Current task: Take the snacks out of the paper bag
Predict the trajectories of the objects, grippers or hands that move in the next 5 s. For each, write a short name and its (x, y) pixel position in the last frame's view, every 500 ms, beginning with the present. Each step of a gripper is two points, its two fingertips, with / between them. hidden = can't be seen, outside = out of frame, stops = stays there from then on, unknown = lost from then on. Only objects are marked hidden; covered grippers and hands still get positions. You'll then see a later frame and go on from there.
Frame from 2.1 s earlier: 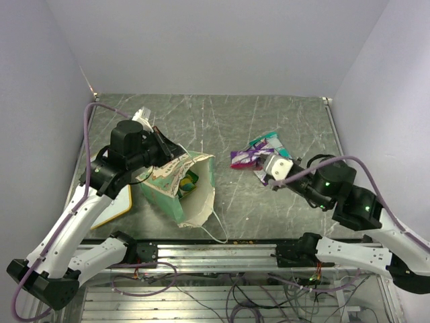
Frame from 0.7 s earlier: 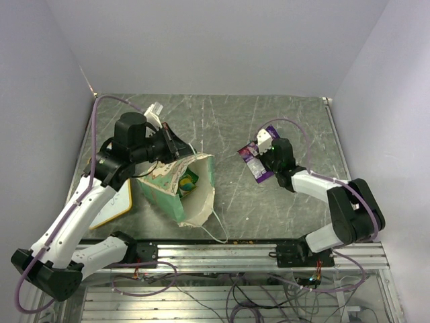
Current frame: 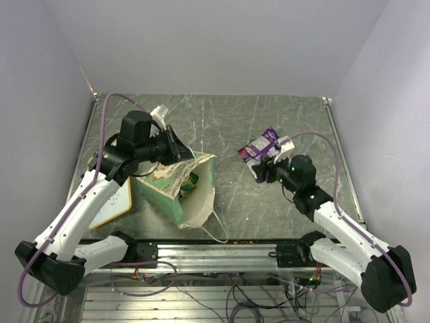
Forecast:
green snack packet: (184, 184) (184, 184) (184, 184) (184, 184) hidden hidden hidden hidden (188, 195) (205, 199) (228, 176)
robot's left gripper: (195, 156)/(195, 156) (190, 155)/(190, 155) (190, 156)/(190, 156) (190, 157)/(190, 157) (190, 158)/(190, 158) (187, 162)/(187, 162) (185, 161)/(185, 161) (185, 159)/(185, 159) (185, 158)/(185, 158) (188, 156)/(188, 156) (186, 154)/(186, 154)
robot's right gripper: (252, 166)/(263, 161) (215, 181)/(220, 167) (195, 199)/(194, 183) (189, 203)/(187, 187) (184, 201)/(180, 185) (183, 198)/(180, 186) (181, 185)/(181, 184) (193, 189)/(193, 188) (201, 193)/(201, 192) (224, 204)/(224, 202) (253, 181)/(253, 180)

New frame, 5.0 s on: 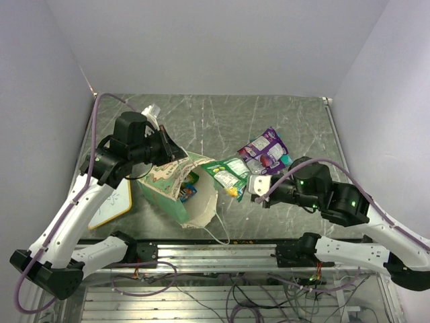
green snack packet: (228, 176) hidden (267, 142) stops
small blue candy packet: (186, 193) (186, 193) (186, 193) (186, 193) (186, 193) (186, 193) (186, 193) hidden hidden hidden (184, 203)
robot's left gripper: (187, 155)/(187, 155) (186, 152)/(186, 152) (183, 152)/(183, 152) (181, 154)/(181, 154) (183, 153)/(183, 153) (184, 155)/(184, 155) (183, 157)/(183, 157) (171, 169)/(171, 169) (181, 162)/(181, 162) stops
robot's right gripper: (248, 183)/(248, 182) (263, 156)/(264, 156) (267, 141)/(267, 140) (260, 149)/(261, 149) (254, 151)/(269, 142) (219, 192)/(224, 173) (197, 210)/(191, 190) (192, 210)/(185, 193) (184, 206)/(178, 189) (180, 198)/(179, 196) (190, 197)/(190, 195)

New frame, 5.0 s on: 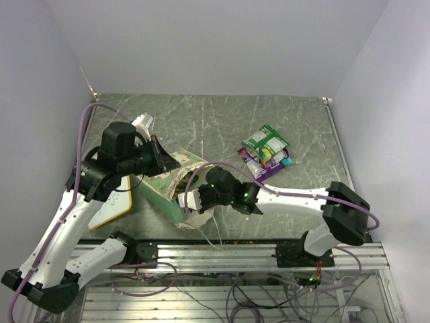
small blue candy packet: (182, 202) (205, 206) (244, 162) (270, 167) (284, 173) (283, 179) stops
robot's right gripper: (190, 197)/(190, 195) (210, 203)/(210, 200) (248, 166)/(250, 165) (294, 157)/(295, 158) (287, 171)/(288, 173) (282, 162)/(289, 176) (262, 161)/(275, 166) (209, 193)/(212, 178) (186, 200)/(185, 186) (177, 193)/(182, 180) (175, 190)/(182, 175)

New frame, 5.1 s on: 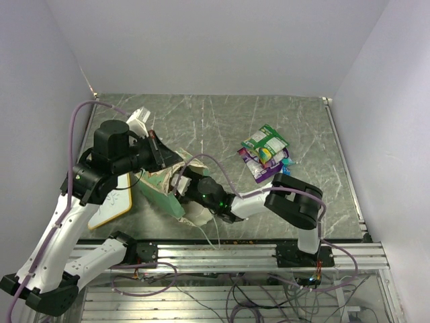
green paper bag: (175, 185) (172, 180) (173, 178) (174, 179) (172, 178) (167, 173) (170, 174) (171, 175) stops
yellow-green Fox's candy packet: hidden hidden hidden (177, 178) hidden hidden (176, 179) (187, 190) (203, 197) (224, 164) (251, 139)
robot's left gripper: (182, 158)/(182, 158) (185, 161)/(185, 161) (174, 164)/(174, 164) (171, 167)/(171, 167) (177, 166)/(177, 166) (177, 167)/(177, 167) (172, 168)/(172, 168) (175, 166)/(175, 166) (171, 160)/(171, 160) (169, 157)/(169, 157) (168, 157)/(168, 157)
robot's right gripper: (173, 188)/(180, 173) (166, 180)/(172, 169) (178, 182)/(178, 181) (185, 184)/(185, 183) (168, 189)/(170, 169) (163, 175)/(165, 170) (186, 174)/(186, 173) (197, 189)/(198, 187) (220, 200)/(221, 198) (241, 170)/(242, 169) (267, 141)/(268, 141)

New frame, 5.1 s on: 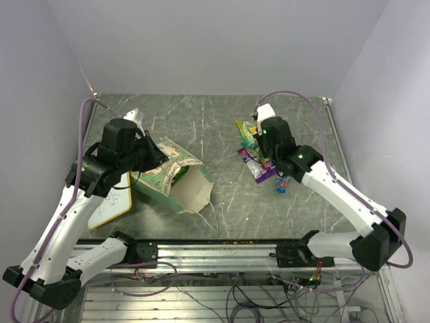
green paper bag: (173, 177) (173, 177) (173, 177) (173, 177) (174, 178) (174, 179) (173, 182) (171, 186) (169, 188) (168, 188) (166, 186)
yellow-green Fox's candy packet: (253, 137) (262, 138) (266, 141) stops
yellow-green snack packet: (175, 173) (175, 173) (175, 173) (175, 173) (175, 173) hidden hidden hidden (163, 191) stops
robot's left gripper: (168, 157)/(168, 157) (171, 156)/(171, 156) (172, 157)/(172, 157) (175, 159)/(175, 159) (177, 160)/(177, 160) (185, 162)/(185, 162) (178, 184)/(178, 184) (160, 184)/(160, 184) (164, 177)/(164, 177) (171, 178)/(171, 178) (169, 173)/(169, 173)
robot's right gripper: (266, 141)/(268, 141) (275, 136)/(276, 136) (271, 150)/(272, 150) (264, 154)/(268, 153) (258, 153)/(272, 147) (254, 152)/(271, 144) (221, 174)/(233, 159) (215, 205)/(218, 184) (208, 222)/(205, 204) (180, 223)/(177, 206) (162, 207)/(165, 191)

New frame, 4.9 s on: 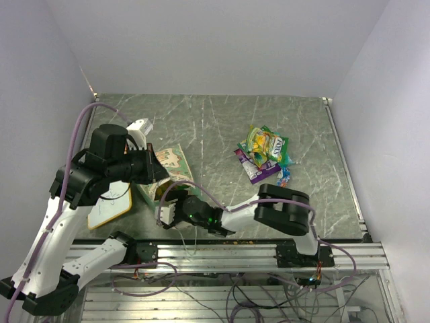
green paper bag: (166, 186) (166, 186) (165, 183) (163, 178) (169, 177) (173, 177) (172, 177) (170, 174) (172, 175) (175, 178) (179, 181)
yellow-green snack packet: (163, 190) (162, 190) hidden hidden hidden hidden hidden hidden hidden hidden (187, 192)
robot's left gripper: (169, 174)/(169, 174) (168, 178)/(168, 178) (174, 181)/(174, 181) (175, 181)/(175, 181) (175, 176)/(175, 176) (182, 170)/(182, 170) (183, 164)/(183, 164) (183, 169)/(183, 169) (178, 168)/(178, 168) (176, 165)/(176, 165) (178, 159)/(178, 159)
robot's right gripper: (165, 208)/(167, 192) (161, 198)/(167, 181) (157, 197)/(164, 178) (158, 184)/(160, 180) (177, 179)/(177, 178) (188, 196)/(189, 195) (161, 186)/(168, 175) (158, 185)/(165, 174) (167, 179)/(167, 178) (180, 192)/(180, 191) (191, 202)/(191, 201)

